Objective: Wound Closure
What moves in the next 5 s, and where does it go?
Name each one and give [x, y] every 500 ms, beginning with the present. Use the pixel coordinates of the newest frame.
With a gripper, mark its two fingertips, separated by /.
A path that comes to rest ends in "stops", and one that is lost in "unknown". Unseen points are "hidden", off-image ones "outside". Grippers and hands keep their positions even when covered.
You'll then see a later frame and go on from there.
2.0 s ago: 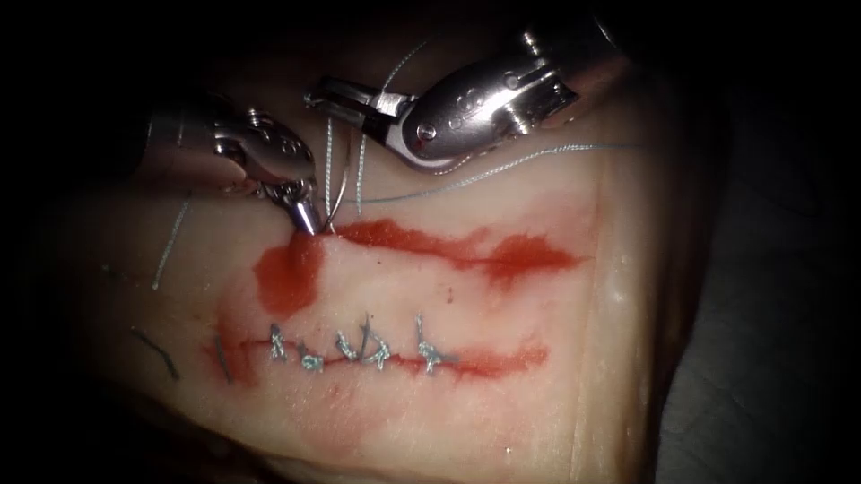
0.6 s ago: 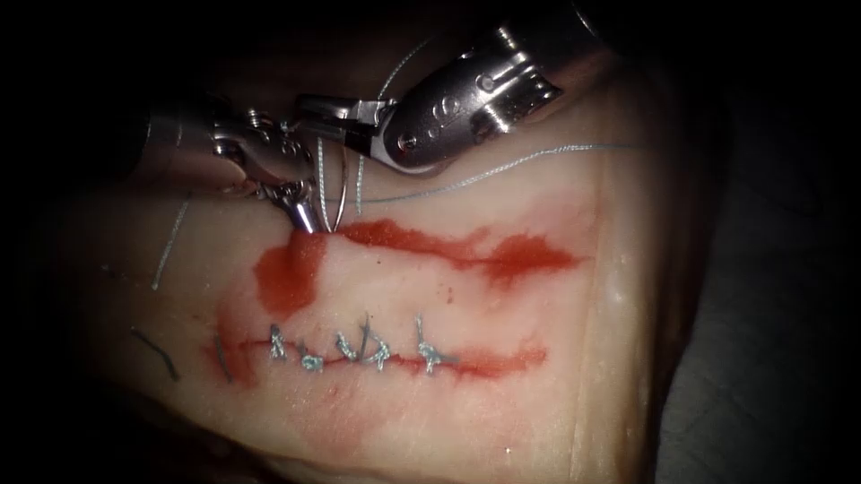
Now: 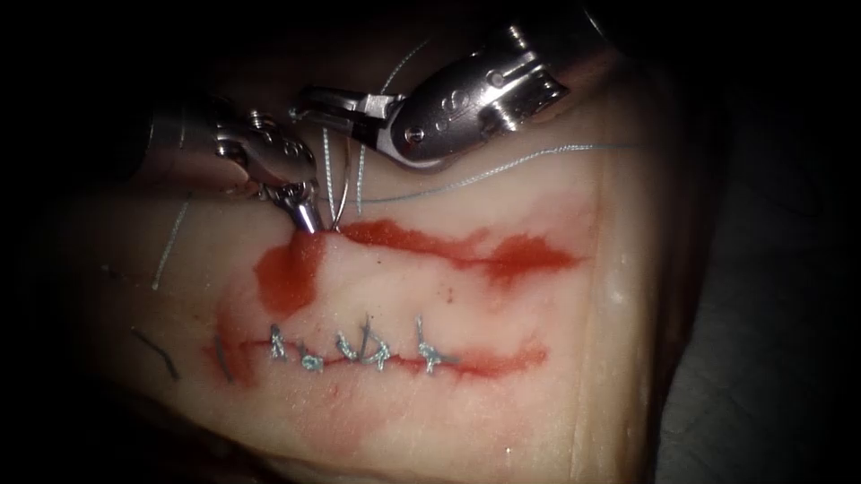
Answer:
curved suture needle: [336, 163] [331, 165] [330, 169] [328, 173] [336, 169] [350, 159] [351, 161] [350, 164] [352, 168] [351, 175] [344, 190]
left gripper: [319, 231]/[311, 235] [320, 237]/[312, 241] [320, 239]/[312, 243] [319, 242]/[312, 246] [315, 240]/[308, 244] [315, 227]/[307, 232] [317, 230]/[309, 234] [318, 234]/[309, 239] [318, 236]/[309, 240] [315, 221]/[299, 235] [310, 180]/[273, 218]
right gripper: [307, 90]/[301, 109] [308, 90]/[301, 108] [311, 97]/[303, 114] [315, 104]/[305, 121] [323, 105]/[312, 122] [343, 95]/[331, 112] [345, 96]/[332, 112] [345, 102]/[332, 118] [352, 108]/[338, 124] [356, 117]/[343, 132] [356, 132]/[346, 145]

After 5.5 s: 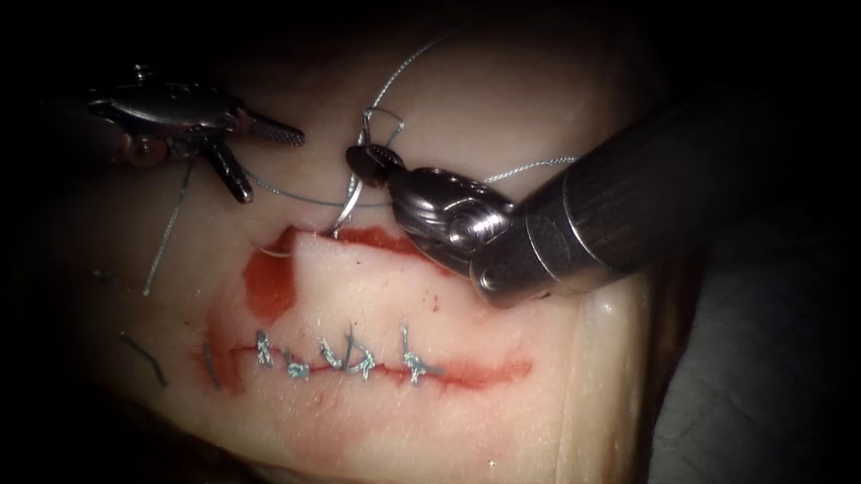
curved suture needle: [336, 204] [331, 210] [331, 211] [308, 212] [285, 212] [221, 193] [151, 147] [131, 114] hidden hidden hidden
braided suture thread: [410, 145] [406, 148] [406, 148] [400, 154] [394, 160] [390, 170] [385, 175] [371, 161] [367, 159] stops
left gripper: [304, 138]/[248, 200] [252, 207]/[207, 289] [285, 219]/[260, 280] [282, 190]/[271, 232] [278, 161]/[282, 184] [209, 104]/[218, 122] [115, 69]/[121, 84] [77, 56]/[82, 70] outside outside outside
right gripper: [355, 148]/[348, 159] [346, 161]/[339, 172] [344, 165]/[338, 176] [358, 160]/[336, 188] [371, 154]/[334, 201] [361, 120]/[330, 162] [328, 139]/[315, 155] [323, 219]/[314, 231] [331, 246]/[323, 258] [338, 273]/[331, 284] [348, 277]/[332, 294]

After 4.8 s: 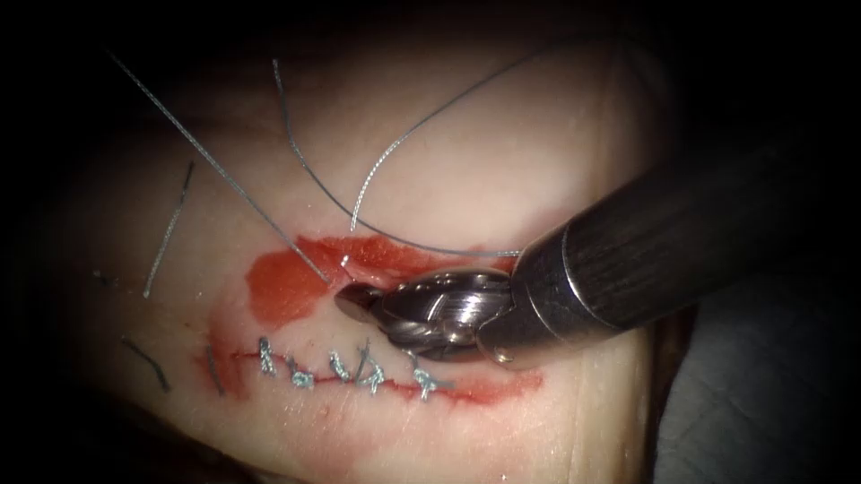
curved suture needle: hidden hidden [151, 118] [153, 120] [175, 129] [191, 127] [208, 126] [225, 124] stops
braided suture thread: [361, 156] [374, 149] [387, 142] [393, 145] [457, 173] [455, 176] [452, 178] [449, 180] [450, 180] [454, 180] [476, 170]
left gripper: outside outside [98, 34]/[101, 44] [101, 36]/[104, 47] [128, 52]/[131, 63] [148, 56]/[152, 67] [168, 60]/[174, 71] [188, 65]/[195, 75] stops
right gripper: [343, 289]/[336, 300] [355, 259]/[326, 286] [367, 229]/[316, 273] [330, 227]/[320, 237] [569, 148]/[564, 160] [512, 153]/[509, 168] [455, 158]/[454, 176] [398, 163]/[400, 184] [428, 187]/[443, 221] [439, 173]/[464, 225] outside

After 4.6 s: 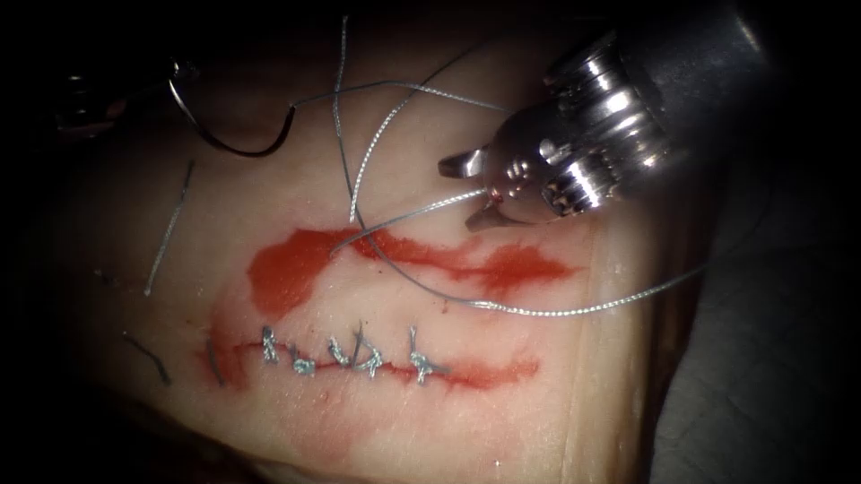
braided suture thread: [455, 180] [482, 167] [509, 154] [512, 160] [510, 170] [508, 180] [513, 174] [533, 145] [510, 124] [460, 108] [433, 104]
right gripper: [440, 168]/[467, 223] outside outside outside outside [436, 177]/[452, 268] [543, 145]/[552, 195] outside outside [589, 128]/[603, 227] [558, 145]/[584, 250]

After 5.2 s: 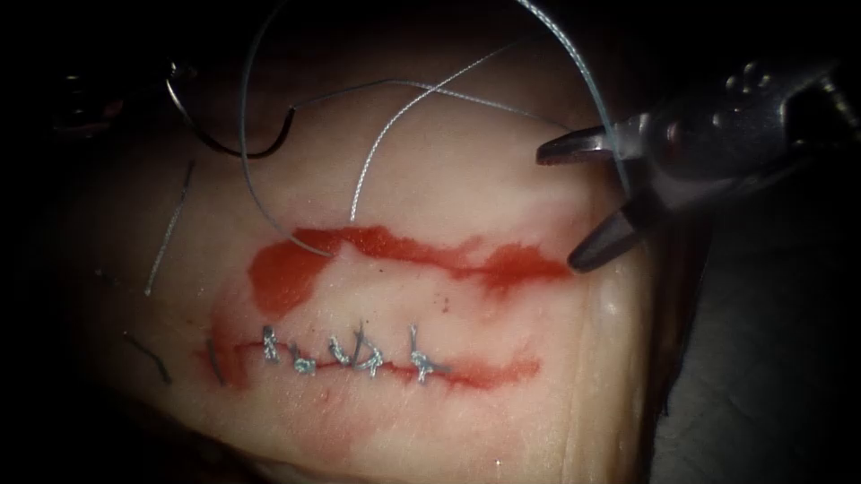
braided suture thread: [430, 106] [467, 109] [504, 112] [515, 142] [515, 145] [491, 110] [472, 108] [454, 106] [445, 105] [455, 108] [527, 142]
right gripper: [537, 156]/[572, 265] [628, 137]/[644, 208] [720, 118]/[717, 151] [811, 258]/[767, 298] [662, 281]/[576, 398] [382, 164]/[324, 251] [362, 174]/[319, 256] [343, 184]/[313, 260] [332, 199]/[311, 261] [348, 235]/[342, 249] [565, 206]/[558, 218]

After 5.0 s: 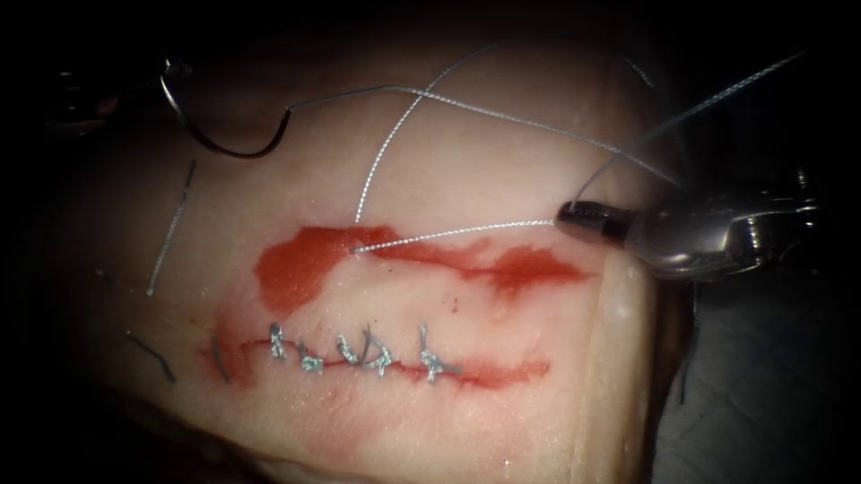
braided suture thread: [527, 142] [520, 145] [518, 144] [519, 144] [521, 144] [503, 141] [488, 134] [498, 142] [525, 161] [491, 172] [491, 175]
right gripper: [565, 206]/[558, 218] outside [727, 179]/[683, 254] [606, 182]/[558, 255] [455, 186]/[401, 255] [385, 221]/[346, 293] [338, 227]/[320, 262] [414, 233]/[407, 245] [573, 235]/[566, 249] outside outside

